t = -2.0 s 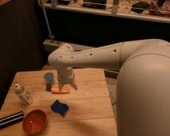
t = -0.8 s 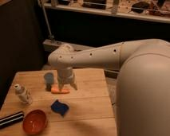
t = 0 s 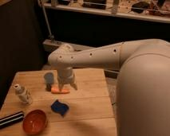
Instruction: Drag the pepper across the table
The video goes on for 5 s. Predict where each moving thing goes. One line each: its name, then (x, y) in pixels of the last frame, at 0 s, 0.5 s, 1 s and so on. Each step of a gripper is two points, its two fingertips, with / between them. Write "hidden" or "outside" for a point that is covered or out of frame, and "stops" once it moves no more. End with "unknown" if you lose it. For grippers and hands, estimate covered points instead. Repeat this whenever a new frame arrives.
robot's right gripper: (59, 90)/(76, 88) (59, 90)/(76, 88) (70, 84)/(85, 80) (67, 81)/(79, 74) (68, 82)/(78, 72) (64, 87)/(72, 77) (62, 91)/(69, 80) (61, 92)/(67, 81) (54, 95)/(55, 82) (60, 96)/(58, 83) (60, 97)/(58, 84)

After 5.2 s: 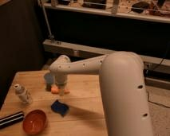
orange toy carrot: (57, 90) (57, 90) (57, 90) (57, 90) (57, 90) (57, 90) (57, 90) (57, 91) (59, 91) (63, 90) (67, 88)
robot's right gripper: (59, 97)/(58, 84) (60, 97)/(59, 84) (61, 96)/(60, 84) (61, 94)/(61, 86) (62, 95)/(61, 86) (61, 95)/(61, 87) (62, 95)/(62, 87) (62, 92)/(62, 89) (64, 92)/(64, 89) (69, 90)/(69, 87) (73, 90)/(73, 87)

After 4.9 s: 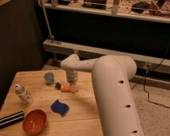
orange toy carrot: (66, 88) (71, 87) (75, 86) (80, 85) (85, 84) (90, 84) (96, 84) (108, 85) (113, 85) (117, 85) hidden
robot's right gripper: (73, 90)/(73, 87) (77, 89)/(77, 87) (81, 88)/(82, 85) (86, 87)/(87, 85) (91, 87)/(92, 85) (96, 88)/(97, 86) (103, 88)/(104, 86) (112, 91)/(114, 89) (117, 93)/(122, 87) (116, 95)/(124, 85) (116, 96)/(125, 86)

